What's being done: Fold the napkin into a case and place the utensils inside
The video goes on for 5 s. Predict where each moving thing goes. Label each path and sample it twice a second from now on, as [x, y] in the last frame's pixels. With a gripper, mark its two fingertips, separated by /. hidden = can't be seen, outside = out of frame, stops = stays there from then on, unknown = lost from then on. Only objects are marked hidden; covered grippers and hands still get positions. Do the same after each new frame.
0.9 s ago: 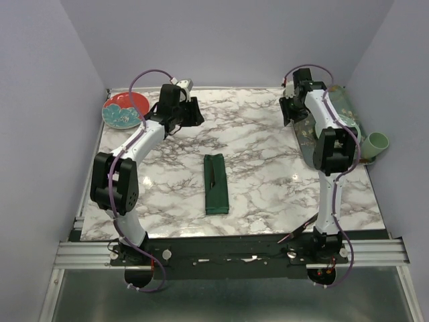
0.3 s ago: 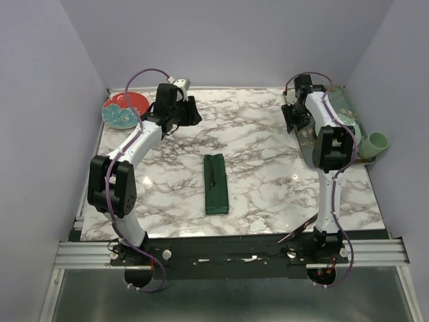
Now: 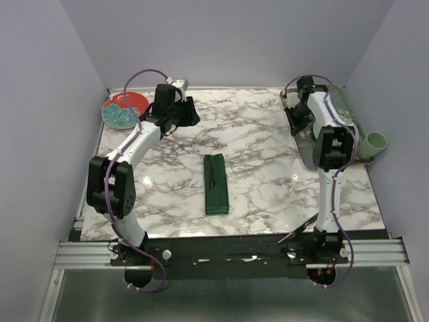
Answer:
silver spoon: hidden [328, 171] [328, 171] [328, 171] [328, 171] [326, 171] [324, 167] [305, 159] [251, 143] [217, 143] [215, 153]
green floral tray: [328, 127] [312, 134] [307, 137] stops
mint green plate: [337, 133] [324, 139] [319, 140] stops
mint green cup: [372, 145] hidden hidden hidden [357, 154] [357, 154] hidden [347, 157] stops
robot's left gripper: [191, 119]/[199, 119] [190, 120]/[198, 120] [190, 122]/[198, 122] [190, 124]/[198, 123] [191, 124]/[199, 123] [191, 124]/[199, 123] [191, 124]/[199, 123] [189, 123]/[197, 123] [184, 134]/[193, 133] [175, 138]/[184, 136] [167, 142]/[176, 139]
robot's right gripper: [291, 136]/[292, 136] [281, 154]/[282, 153] [316, 160]/[325, 163] [329, 166]/[334, 169] [331, 165]/[334, 166] [328, 171]/[328, 171] [324, 168]/[324, 168] [308, 159]/[308, 159] [251, 142]/[251, 142] [216, 142]/[216, 142] [213, 149]/[213, 149]

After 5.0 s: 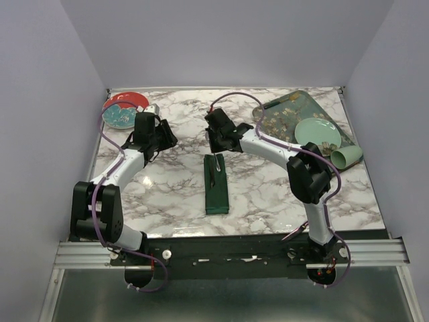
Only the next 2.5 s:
silver spoon: [214, 152] [217, 162] [216, 168] [217, 171] stops
robot's left gripper: [168, 142]/[176, 139] [166, 146]/[174, 144] [165, 151]/[174, 149] [165, 154]/[173, 152] [164, 154]/[175, 152] [167, 127]/[187, 130]
robot's right gripper: [213, 149]/[213, 149] [216, 162]/[216, 162] [216, 167]/[216, 167] [221, 173]/[221, 173] [216, 173]/[225, 172] [237, 140]/[258, 136]

